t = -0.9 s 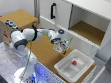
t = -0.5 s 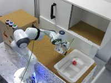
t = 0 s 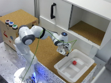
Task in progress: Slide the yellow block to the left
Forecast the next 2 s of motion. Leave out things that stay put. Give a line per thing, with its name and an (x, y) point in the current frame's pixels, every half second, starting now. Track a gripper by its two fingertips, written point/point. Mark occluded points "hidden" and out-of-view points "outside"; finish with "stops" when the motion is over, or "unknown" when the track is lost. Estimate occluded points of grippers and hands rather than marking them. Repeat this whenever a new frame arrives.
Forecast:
yellow block: hidden hidden (58, 50) (56, 49) (53, 47)
gripper: (66, 51)/(63, 50) (63, 50)/(63, 50) (61, 49)/(61, 49) (59, 48)/(59, 48) (56, 46)/(56, 46)

